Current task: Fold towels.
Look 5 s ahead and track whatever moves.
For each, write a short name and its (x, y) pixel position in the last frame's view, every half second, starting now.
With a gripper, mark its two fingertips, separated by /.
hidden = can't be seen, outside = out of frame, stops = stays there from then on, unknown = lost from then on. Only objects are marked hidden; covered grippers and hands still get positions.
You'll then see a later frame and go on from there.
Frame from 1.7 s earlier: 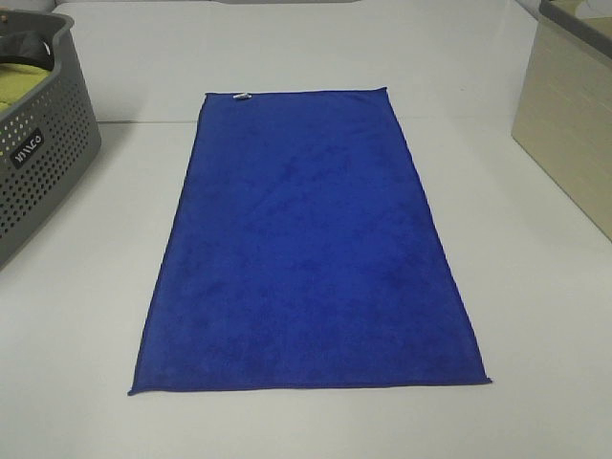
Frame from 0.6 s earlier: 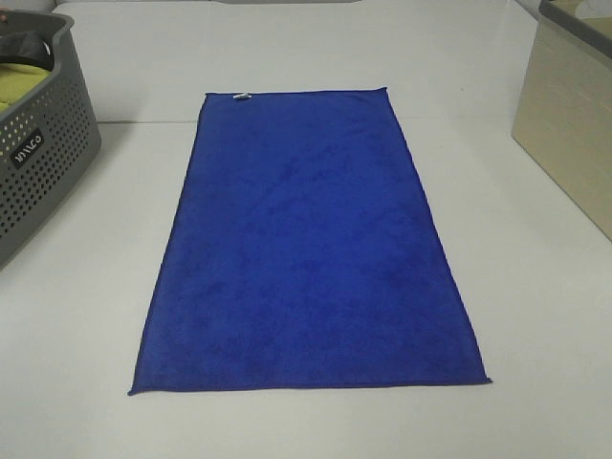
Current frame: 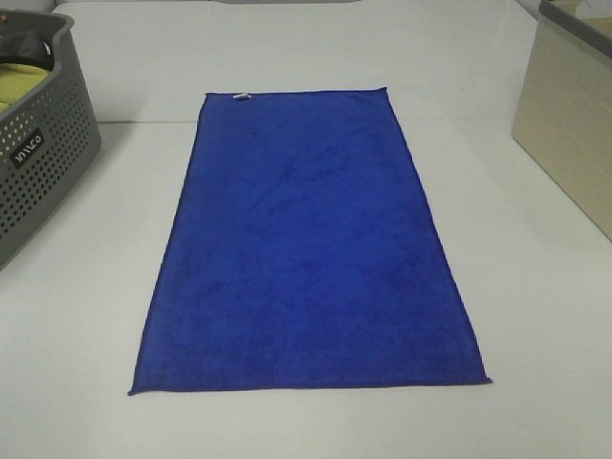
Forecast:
left gripper: outside outside outside outside outside outside (60, 286)/(18, 325) (125, 317)/(79, 353) (150, 328)/(107, 363) (175, 328)/(132, 359) (208, 319)/(166, 348)
right gripper: outside outside outside outside outside outside (575, 291)/(610, 305) (509, 317)/(563, 330) (475, 330)/(527, 348) (454, 328)/(501, 350) (430, 321)/(469, 348)

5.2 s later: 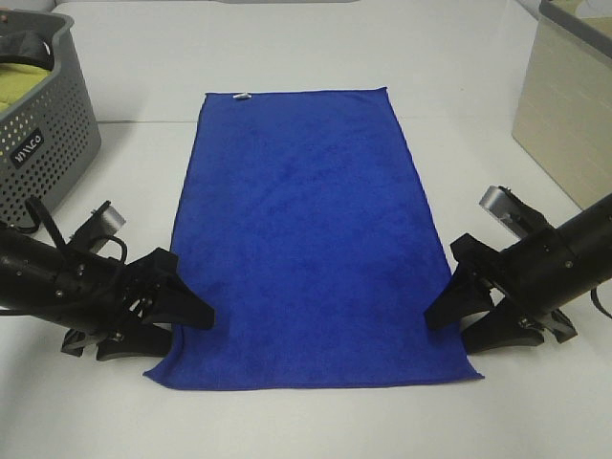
blue towel: (306, 245) (303, 245) (307, 248) (309, 281) (311, 237) (310, 198) (307, 173) (306, 159) (304, 164) (304, 174) (304, 174)
left gripper: (212, 318)/(174, 343) (192, 334)/(187, 342) (177, 349)/(172, 358) (145, 393)/(140, 404) (165, 286)/(161, 295) (210, 160)/(205, 167) (229, 92)/(224, 98) (212, 91)/(208, 98) (214, 96)/(209, 105) (223, 77)/(221, 91) (229, 124)/(189, 143)
right gripper: (428, 322)/(463, 344) (412, 346)/(436, 355) (443, 361)/(453, 367) (477, 415)/(484, 424) (457, 298)/(463, 306) (417, 154)/(422, 160) (395, 99)/(400, 105) (392, 92)/(398, 99) (377, 99)/(384, 107) (369, 113)/(379, 120) (404, 136)/(443, 147)

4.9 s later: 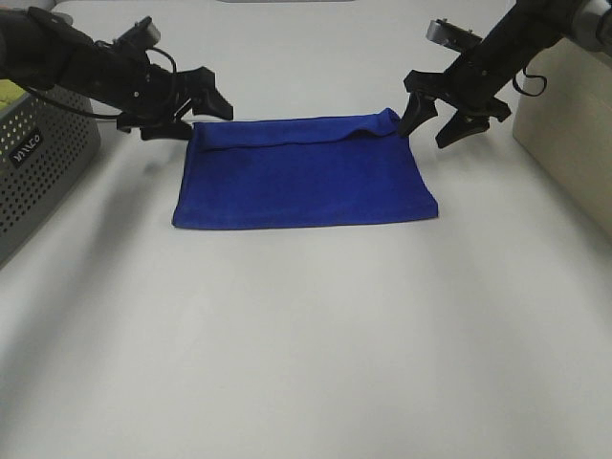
blue towel: (304, 174) (304, 174) (304, 174) (305, 175) (303, 191) (305, 224) (307, 200) (305, 192) stops
left gripper: (231, 116)/(192, 134) (216, 176)/(169, 200) (225, 196)/(175, 216) (217, 211)/(206, 213) (200, 230)/(191, 231) (181, 260)/(173, 260) (190, 190)/(183, 190) (205, 163)/(199, 164) (219, 155)/(185, 161) (213, 160)/(154, 173) (213, 178)/(155, 192)
right gripper: (402, 134)/(440, 145) (420, 149)/(461, 163) (411, 193)/(451, 210) (410, 203)/(420, 205) (429, 215)/(438, 218) (451, 264)/(460, 267) (443, 187)/(450, 191) (425, 171)/(432, 175) (404, 174)/(432, 187) (404, 154)/(448, 173) (407, 155)/(451, 174)

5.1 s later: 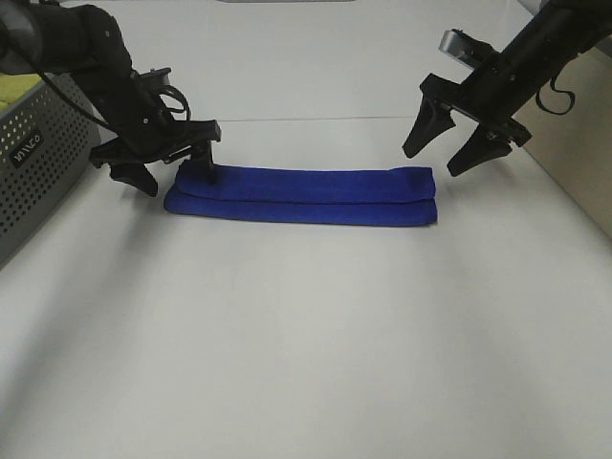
blue towel: (301, 194) (283, 183) (264, 171) (271, 171) (296, 179) (317, 185) (321, 186) (322, 187) stops
left gripper: (213, 181)/(155, 194) (198, 148)/(160, 156) (184, 115)/(164, 118) (224, 110)/(204, 116) (302, 123)/(266, 139) (350, 120)/(301, 144) (277, 48)/(229, 76) (263, 44)/(215, 73) (248, 41)/(201, 71) outside outside
right gripper: (407, 155)/(451, 174) (407, 155)/(451, 174) (407, 155)/(451, 174) (407, 154)/(451, 174) (405, 153)/(449, 173) (395, 142)/(438, 165) (347, 94)/(383, 128) (340, 119)/(374, 152) (334, 145)/(364, 177) (372, 104)/(414, 128) (418, 53)/(474, 68)

